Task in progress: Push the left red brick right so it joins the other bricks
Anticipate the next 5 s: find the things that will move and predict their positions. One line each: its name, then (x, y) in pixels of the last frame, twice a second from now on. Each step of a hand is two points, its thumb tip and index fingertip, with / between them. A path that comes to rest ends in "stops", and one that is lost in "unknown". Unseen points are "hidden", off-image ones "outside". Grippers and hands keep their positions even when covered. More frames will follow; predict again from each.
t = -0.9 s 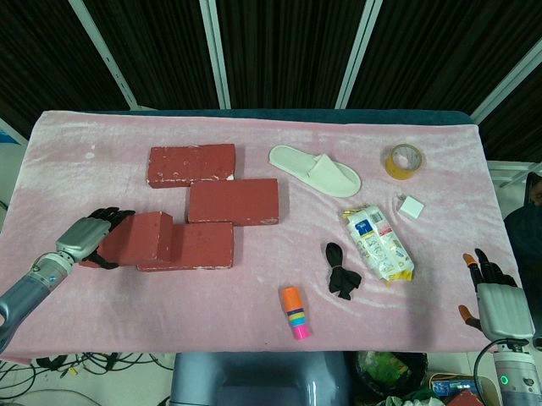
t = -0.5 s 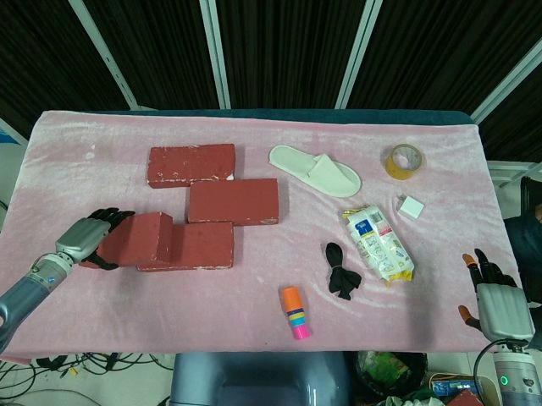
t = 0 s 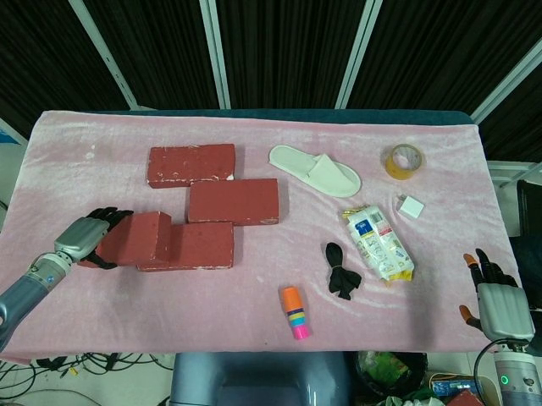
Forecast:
red brick: (124, 239) (118, 233) (119, 200) (134, 188) (131, 195) (130, 197) (135, 199) (136, 200) (138, 199) stops
left robot hand: (116, 266)/(133, 212) (108, 259)/(127, 206) (107, 227)/(127, 172) (124, 212)/(143, 160) (126, 217)/(144, 167) (126, 219)/(144, 170) (130, 221)/(147, 172) (131, 222)/(149, 173) (133, 221)/(151, 173) stops

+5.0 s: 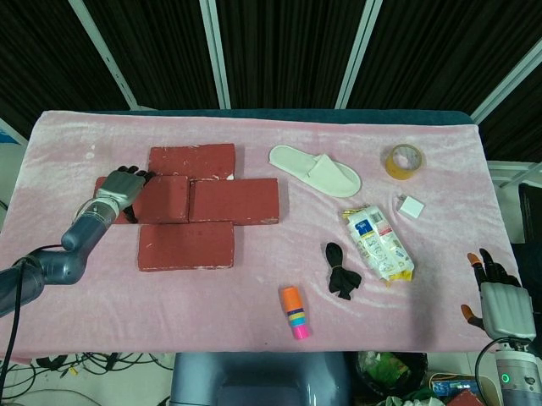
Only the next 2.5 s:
left robot hand: (136, 222)/(155, 173) (138, 223)/(155, 174) (140, 225)/(157, 175) (142, 223)/(157, 172) (128, 219)/(141, 165) (84, 249)/(88, 189)

